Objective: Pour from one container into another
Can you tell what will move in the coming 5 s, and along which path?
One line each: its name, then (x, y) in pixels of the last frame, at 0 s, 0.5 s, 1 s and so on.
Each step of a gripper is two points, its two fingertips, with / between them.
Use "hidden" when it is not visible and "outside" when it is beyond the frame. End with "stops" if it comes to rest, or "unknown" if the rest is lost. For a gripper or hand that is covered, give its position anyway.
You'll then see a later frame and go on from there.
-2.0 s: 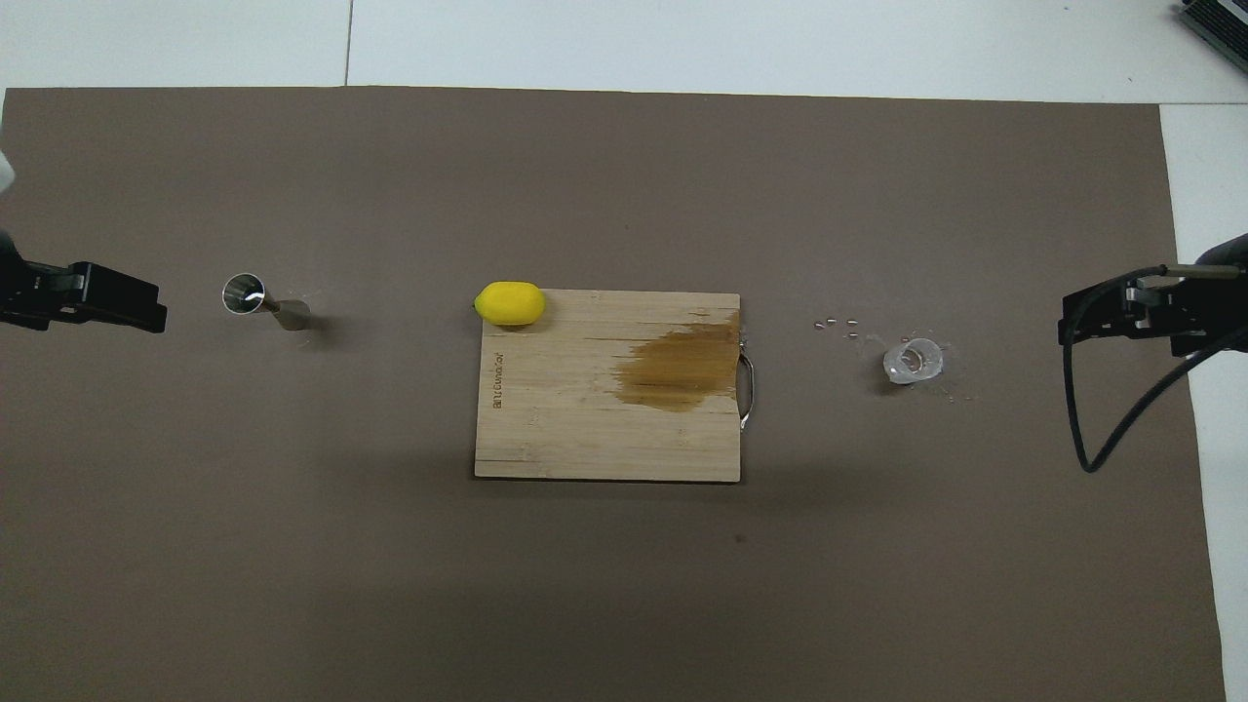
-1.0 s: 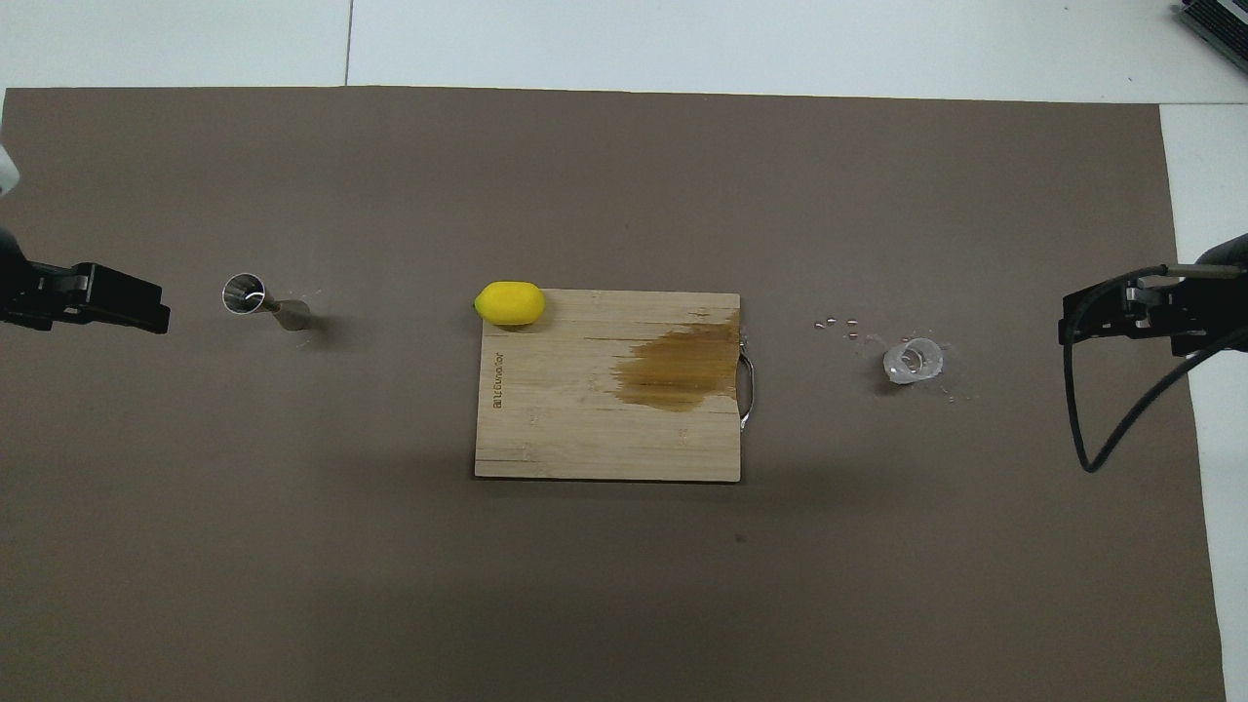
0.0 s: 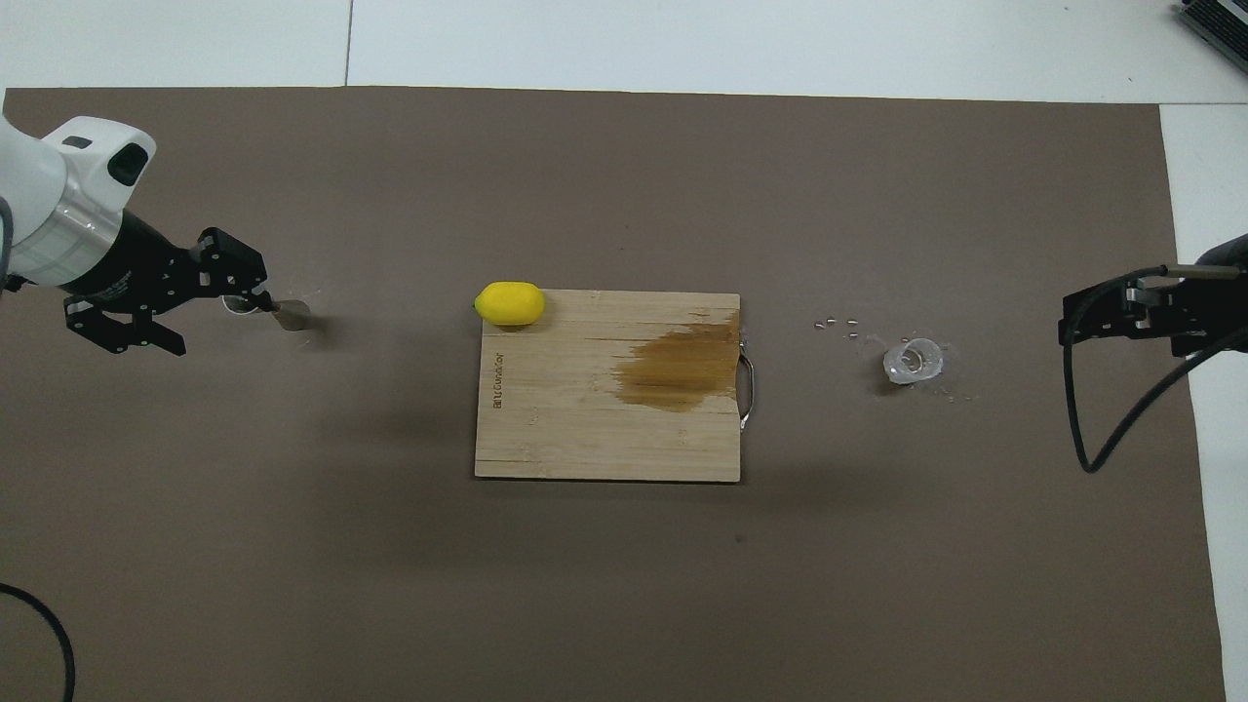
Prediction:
metal jigger: (263, 302) (263, 302) (263, 302) (263, 302) (263, 302) (263, 302) (268, 295) (283, 273) (416, 256) (569, 292) (652, 306)
robot's left gripper: (262, 301)/(180, 340) (208, 271)/(199, 353) (161, 254)/(208, 318) (210, 273)/(255, 330) (208, 270)/(256, 321) (215, 266)/(264, 313) (242, 273)/(268, 299) (250, 255)/(276, 281) (402, 212)/(425, 247) (594, 271)/(623, 303) (673, 281)/(699, 312)

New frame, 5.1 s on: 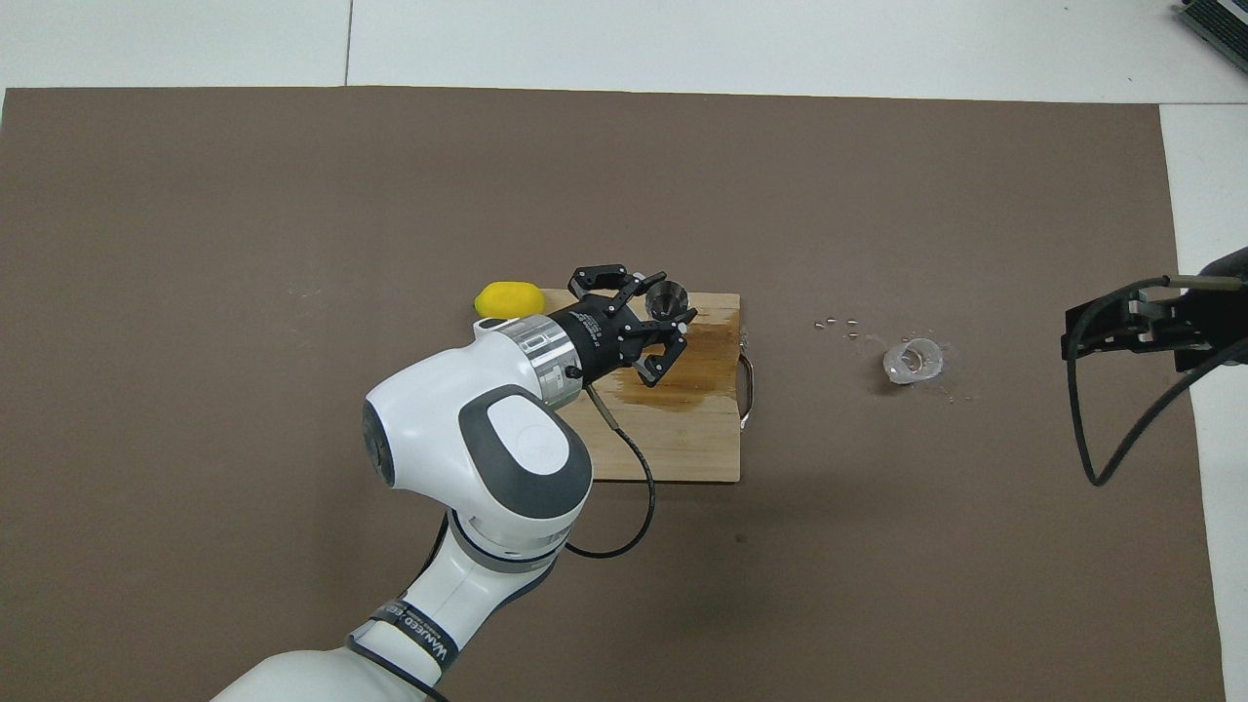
metal jigger: (667, 306) (686, 323) stops
small clear cup: (913, 361) (913, 361) (913, 361) (913, 361) (913, 361) (913, 361) (913, 361) (913, 360) (896, 344) (843, 316) (775, 298)
robot's left gripper: (682, 289)/(708, 321) (686, 297)/(712, 329) (684, 300)/(709, 331) (684, 300)/(709, 331) (668, 292)/(714, 346) (640, 225)/(696, 292) (425, 109)/(485, 193) (247, 83)/(292, 177) (178, 160)/(163, 251) (147, 252)/(71, 303) (149, 349)/(49, 363)
robot's right gripper: (1173, 368)/(1066, 345) (1129, 380)/(1039, 323) (1056, 385)/(1007, 306) (984, 361)/(962, 285) (953, 369)/(942, 298) (955, 390)/(944, 323) (917, 400)/(907, 334) (903, 396)/(898, 338) (898, 372)/(896, 336) (818, 337)/(822, 299) (763, 321)/(768, 281)

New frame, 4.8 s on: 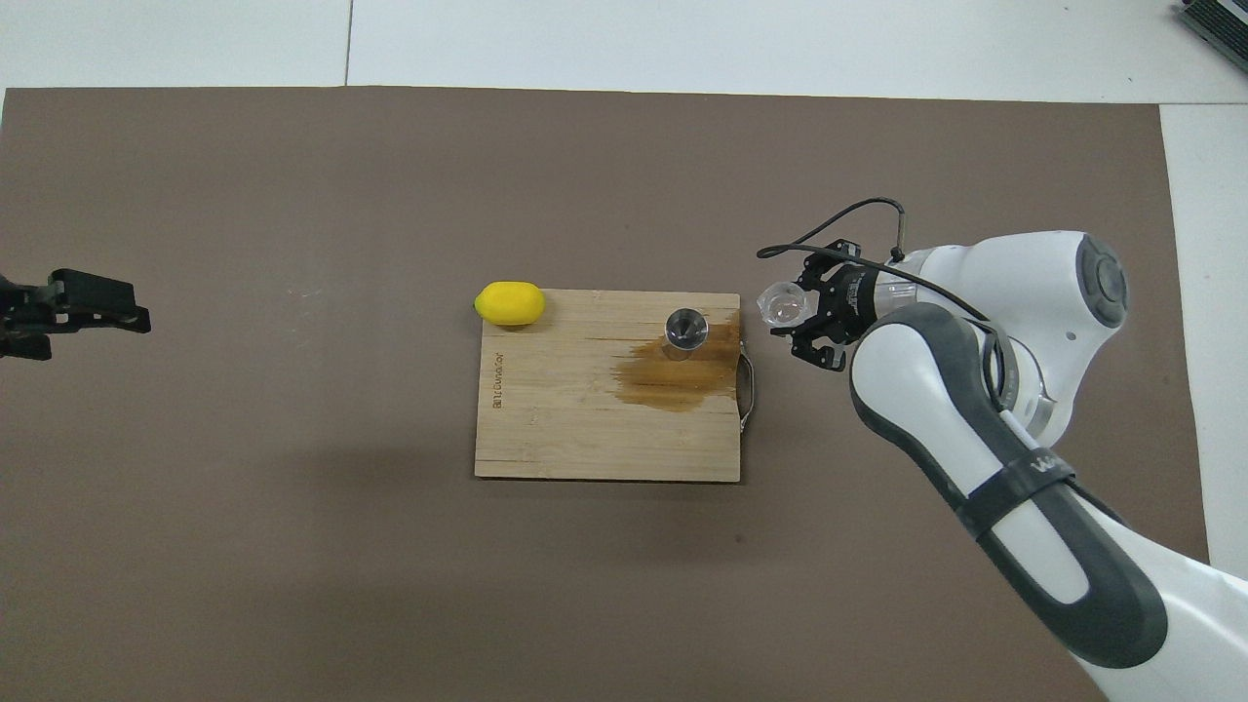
small clear cup: (784, 304) (756, 285) (735, 300) (719, 313) (710, 320) hidden hidden hidden hidden hidden (724, 309)
robot's left gripper: (137, 322)/(42, 347) (128, 356)/(18, 363) (134, 346)/(23, 349) (140, 346)/(28, 348) stops
robot's right gripper: (772, 330)/(777, 291) (758, 311)/(759, 270) (739, 334)/(731, 293) (741, 333)/(729, 293) (737, 329)/(720, 291) (734, 324)/(713, 287) (732, 319)/(709, 283) (731, 318)/(708, 282) (717, 332)/(696, 294) (720, 329)/(703, 291) (734, 325)/(723, 284)

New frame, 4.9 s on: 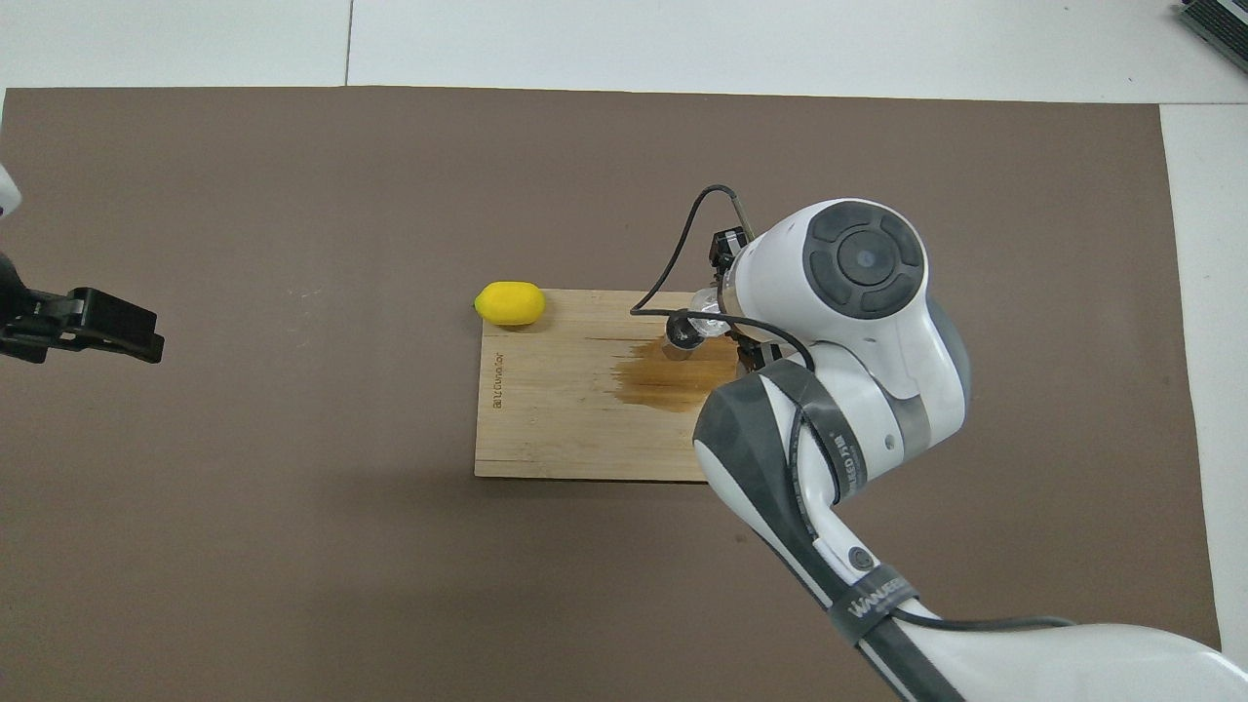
small clear cup: (714, 312) (770, 293) (850, 306) (916, 332) (942, 358) (940, 361) stops
robot's right gripper: (729, 327)/(717, 286) (775, 318)/(770, 278) (864, 331)/(864, 293) (925, 364)/(922, 327) (926, 376)/(923, 340) (922, 387)/(918, 351) (926, 401)/(921, 350) (995, 407)/(985, 339) (1055, 398)/(1010, 342) (1024, 368)/(949, 341) (1067, 329)/(975, 309)

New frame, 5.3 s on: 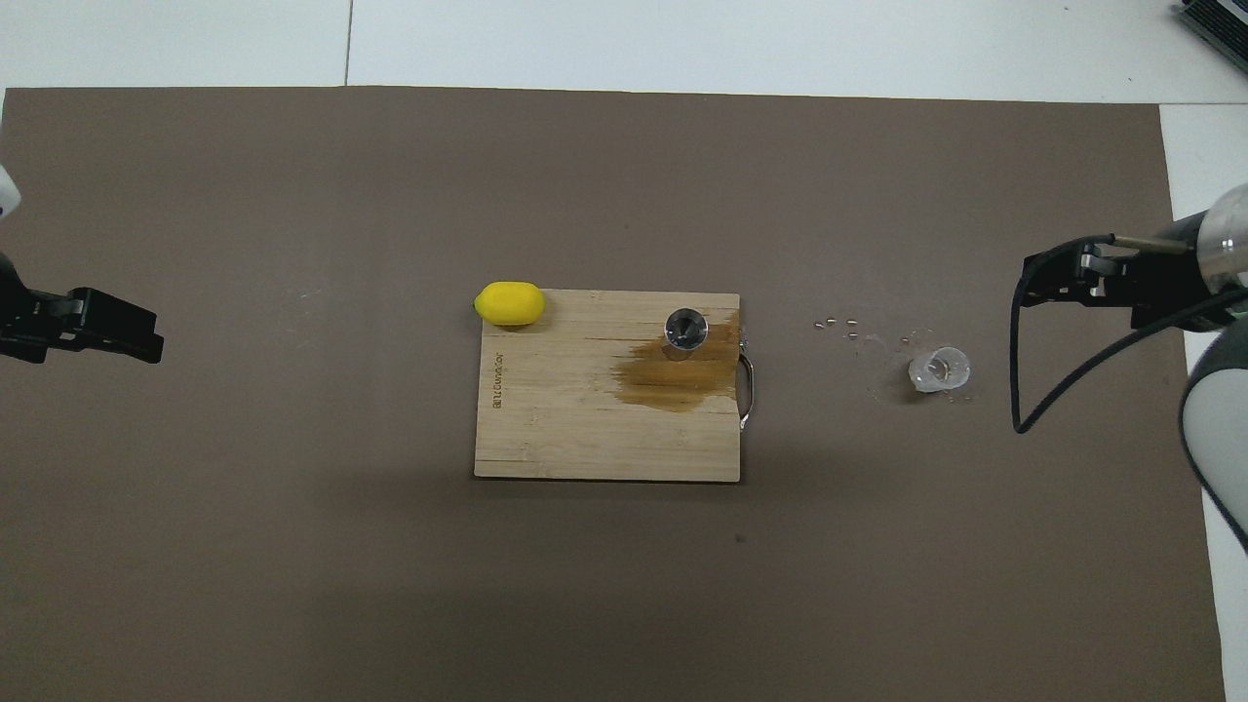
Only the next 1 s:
robot's right gripper: (1128, 318)/(1025, 297) (1162, 348)/(1052, 328) (1164, 353)/(1054, 335)

